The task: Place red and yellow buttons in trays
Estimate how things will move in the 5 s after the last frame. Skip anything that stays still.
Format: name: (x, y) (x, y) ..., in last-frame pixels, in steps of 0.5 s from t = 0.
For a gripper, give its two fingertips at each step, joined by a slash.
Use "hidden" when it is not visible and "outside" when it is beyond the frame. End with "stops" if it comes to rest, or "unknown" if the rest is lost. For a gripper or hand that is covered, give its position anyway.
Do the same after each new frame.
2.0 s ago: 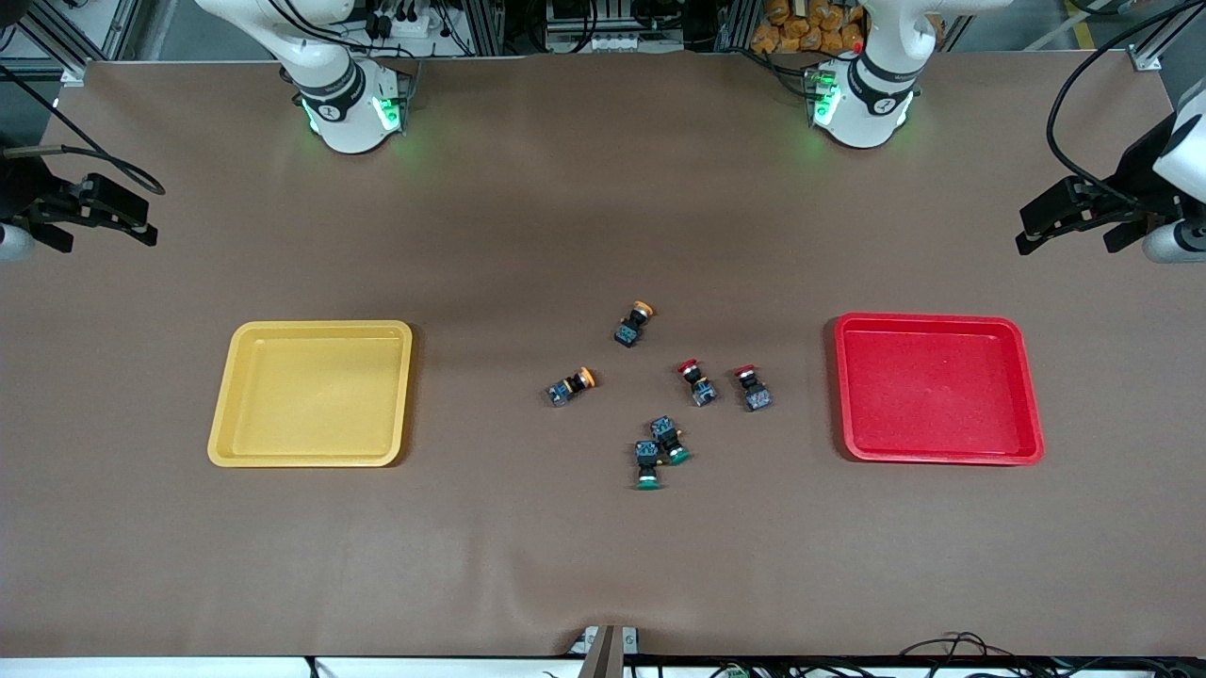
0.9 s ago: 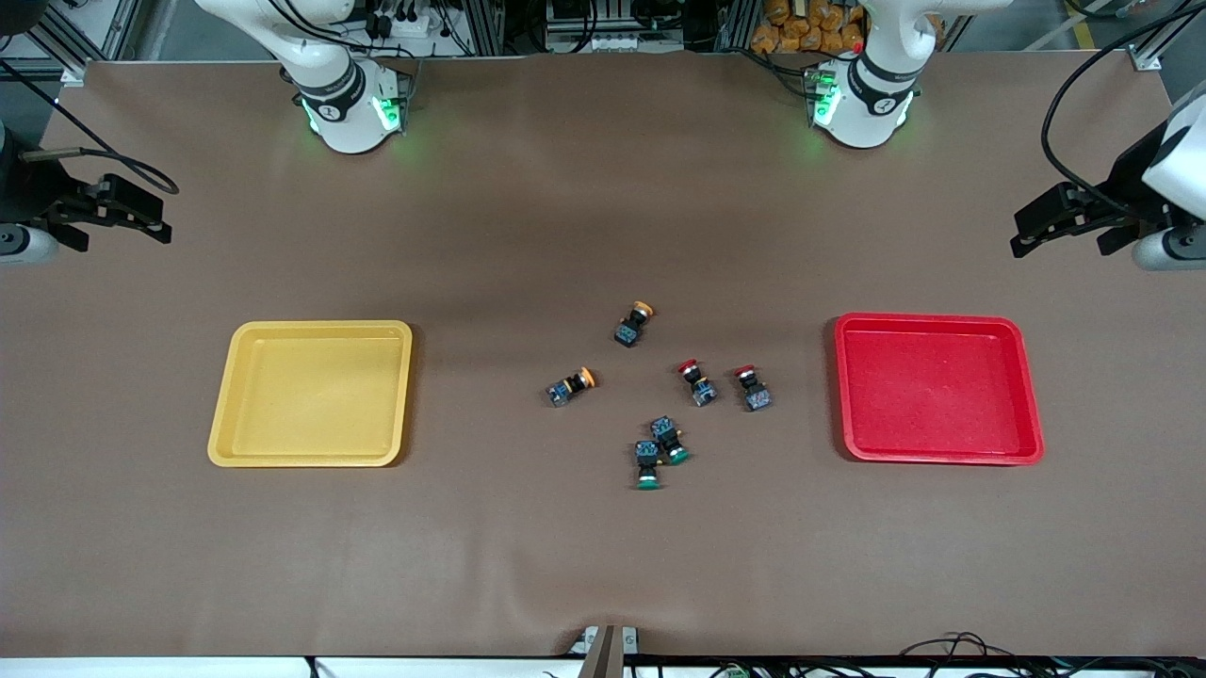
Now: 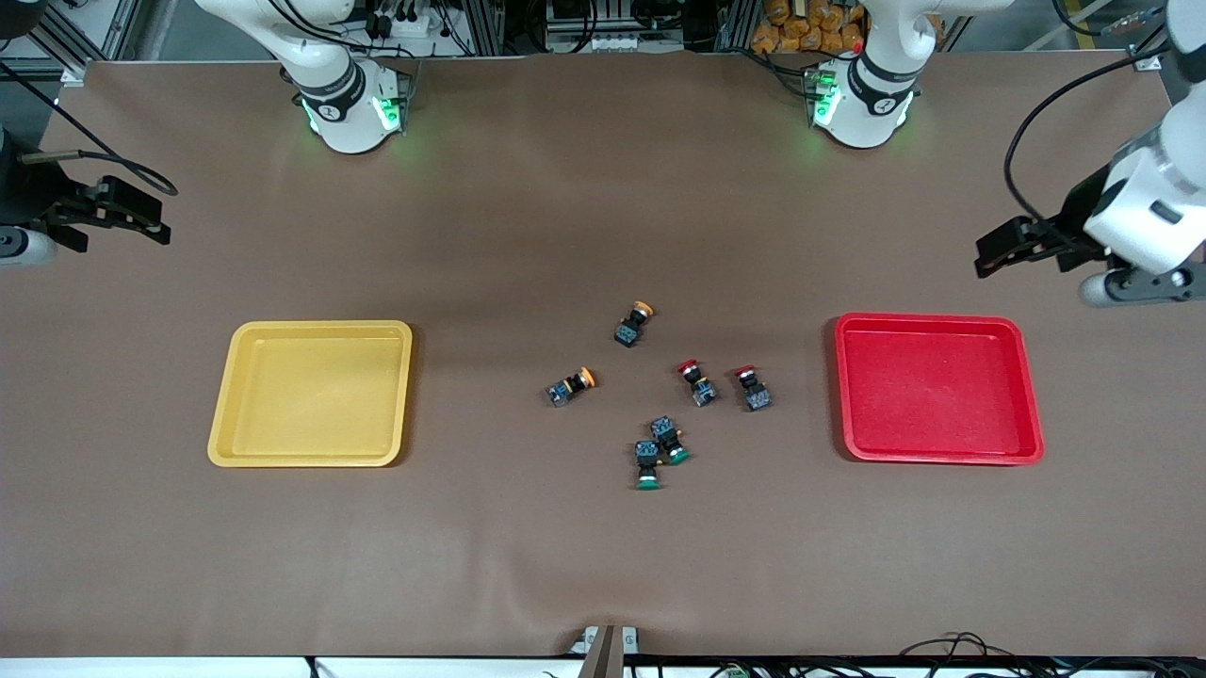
robot's left gripper: (980, 272)/(1056, 266) (930, 318)/(1000, 310) (897, 360)/(960, 349) (852, 389)/(911, 375) (828, 393)/(885, 378) (812, 398)/(869, 384) (769, 413)/(821, 395) (737, 411)/(784, 391) (736, 404)/(781, 385) (739, 404)/(773, 388) (748, 407)/(767, 397)
robot's right gripper: (91, 245)/(167, 237) (93, 247)/(169, 240) (94, 248)/(169, 240) (97, 248)/(172, 240) (98, 262)/(172, 254) (102, 283)/(175, 275) (115, 295)/(186, 288) (140, 320)/(204, 315) (154, 336)/(216, 333) (224, 329)/(275, 341) (291, 336)/(331, 367)

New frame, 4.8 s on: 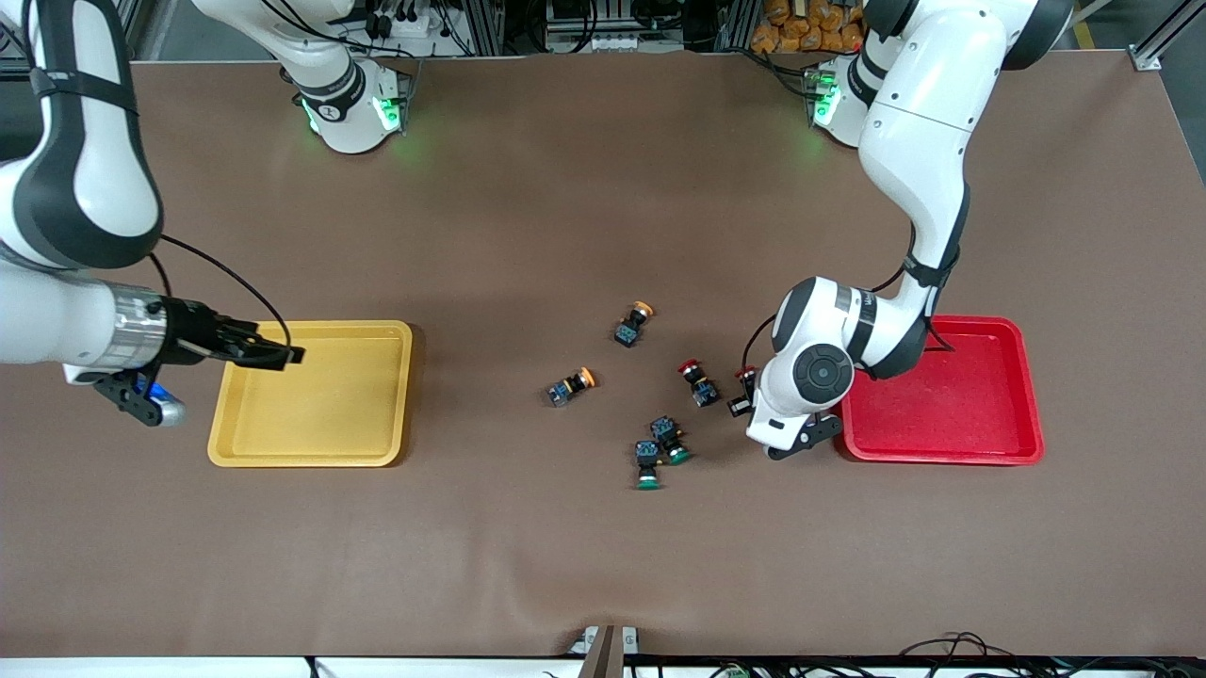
red push button: (750, 392) (771, 402) (860, 407) (948, 400) (979, 399) stops
yellow push button: (571, 386) (571, 386) (571, 386) (571, 386) (571, 386) (573, 389) (526, 386) (413, 372) (332, 365) (304, 368) (283, 371)
robot's left gripper: (747, 403)/(766, 394) (766, 417)/(786, 407) (855, 420)/(876, 412) (940, 411)/(963, 407) (970, 411)/(993, 409) (963, 414)/(1007, 414) (946, 428)/(1002, 425) (846, 427)/(897, 413) (742, 418)/(787, 395) (698, 410)/(740, 386) (685, 404)/(724, 382)
robot's right gripper: (261, 331)/(304, 355) (344, 349)/(380, 387) (435, 365)/(462, 410) (504, 376)/(528, 419) (541, 373)/(565, 413) (551, 391)/(562, 410) (502, 393)/(512, 408) (389, 371)/(404, 384) (295, 376)/(313, 382) (273, 387)/(290, 389) (269, 384)/(288, 387)

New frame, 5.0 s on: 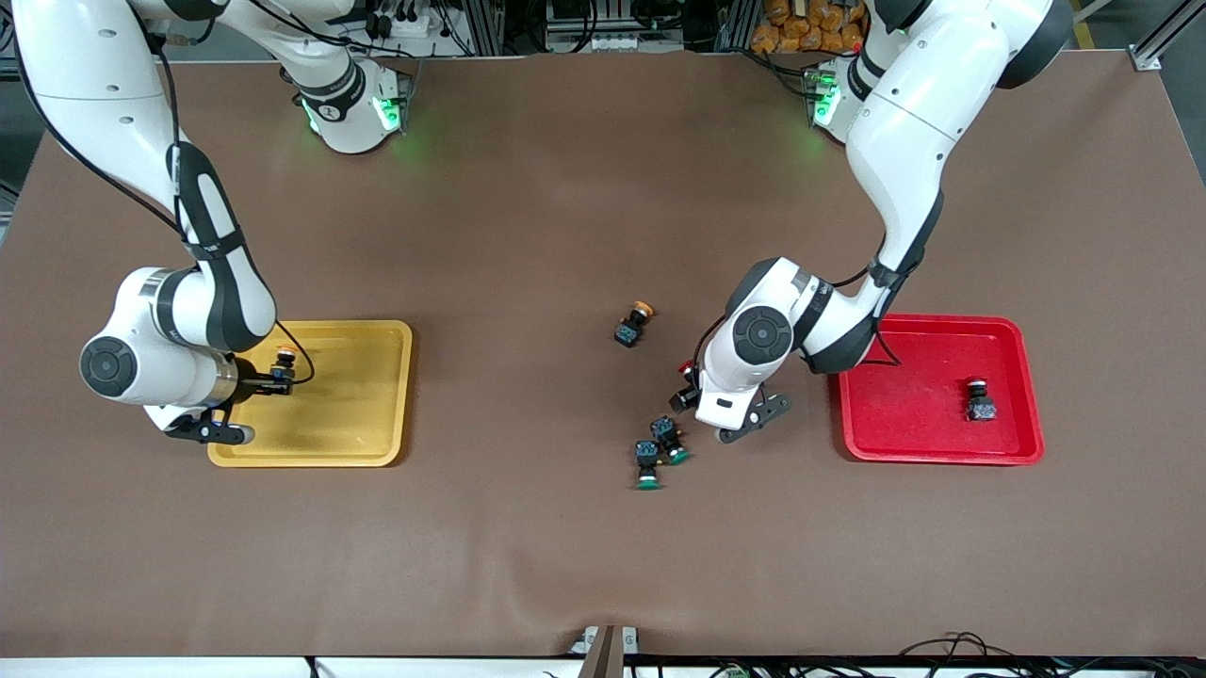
red push button: (699, 384) (698, 386) (720, 396) (803, 403) (861, 402) (905, 400) (923, 399) stops
yellow push button: (633, 324) (633, 324) (633, 324) (633, 324) (633, 324) (633, 324) (633, 324) (624, 329) (549, 349) (414, 377) (333, 393)
robot's left gripper: (685, 404)/(725, 382) (695, 401)/(713, 391) (718, 417)/(733, 408) (800, 423)/(817, 416) (886, 420)/(904, 416) (922, 412)/(940, 411) (912, 413)/(951, 412) (951, 411)/(1011, 408) (1042, 353)/(1113, 352) (1091, 327)/(1172, 325) (1112, 321)/(1196, 317)
robot's right gripper: (270, 385)/(288, 387) (248, 374)/(296, 379) (310, 360)/(354, 384) (424, 348)/(463, 381) (509, 337)/(548, 369) (586, 327)/(622, 357) (610, 317)/(645, 346) (618, 333)/(633, 345) (543, 350)/(560, 365) (388, 391)/(409, 402) (307, 402)/(328, 408)

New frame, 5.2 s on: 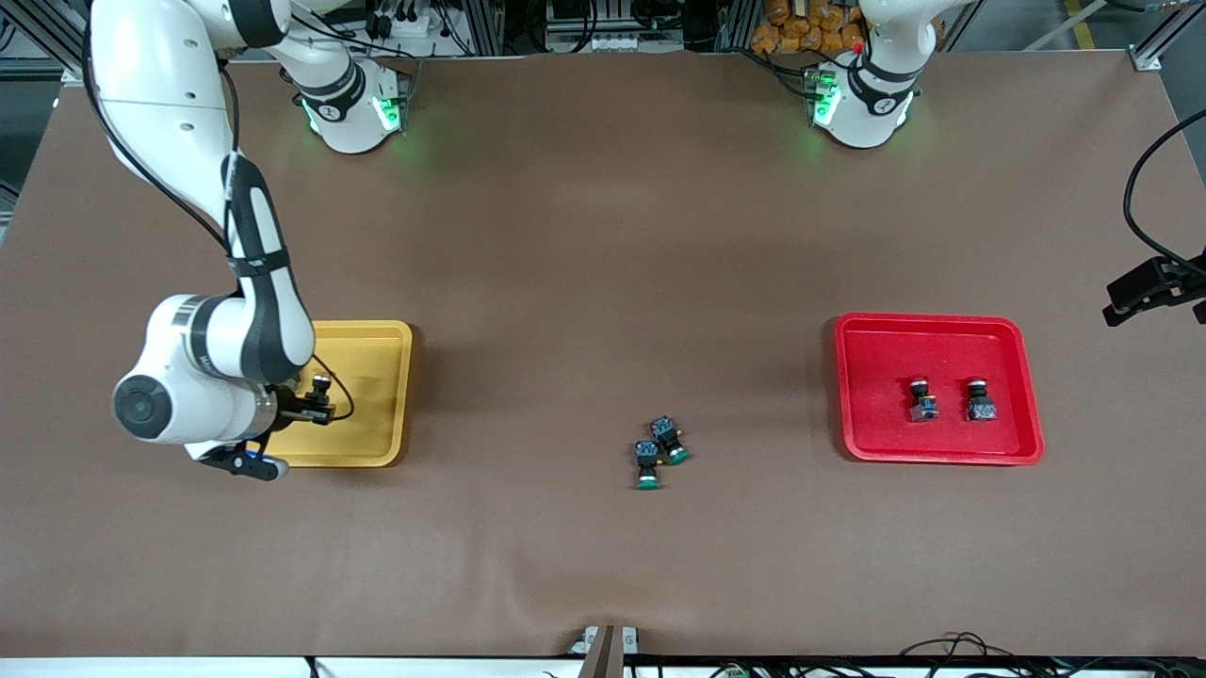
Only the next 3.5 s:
robot's left gripper: (1111, 320)/(1196, 317) (1092, 322)/(1174, 320) (1094, 317)/(1174, 314) (1108, 295)/(1189, 290) (1121, 262)/(1204, 255) stops
robot's right gripper: (309, 404)/(330, 409) (321, 403)/(342, 408) (302, 401)/(349, 410) (274, 408)/(327, 416) (239, 401)/(298, 406) (186, 383)/(250, 387) (100, 308)/(167, 314) (54, 251)/(132, 251)

